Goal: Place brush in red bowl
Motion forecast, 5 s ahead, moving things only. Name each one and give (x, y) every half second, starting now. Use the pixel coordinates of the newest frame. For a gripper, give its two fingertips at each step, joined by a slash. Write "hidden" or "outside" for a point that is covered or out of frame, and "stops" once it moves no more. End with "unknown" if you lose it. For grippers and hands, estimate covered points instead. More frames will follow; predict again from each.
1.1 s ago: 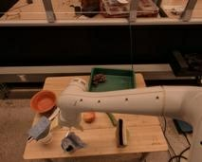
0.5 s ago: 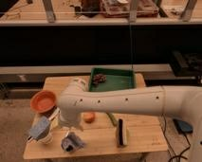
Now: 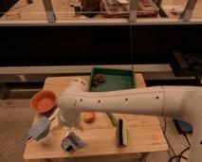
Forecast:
robot's right gripper: (78, 129)/(50, 131) (78, 129)/(50, 131) (78, 129)/(50, 131) (78, 129)/(50, 131) (79, 120)/(52, 119) (79, 106)/(58, 99) (79, 105)/(58, 98) (77, 112)/(57, 104) (73, 116)/(54, 107) (71, 117)/(52, 109) (69, 119)/(51, 111)

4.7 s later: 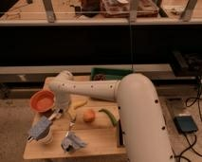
white dish brush: (46, 124) (46, 124) (48, 124) (52, 127) (53, 121) (54, 115) (50, 107) (40, 104) (37, 104) (38, 104) (41, 103)
robot's right gripper: (70, 118)/(52, 110) (69, 120)/(51, 112) (65, 119)/(56, 115) (61, 116)/(60, 116) (63, 114)/(62, 114) (67, 107)/(66, 106) (65, 97)/(64, 96) (54, 93)/(52, 93) (49, 94)/(47, 94) (50, 93)/(49, 93) (57, 94)/(48, 90)

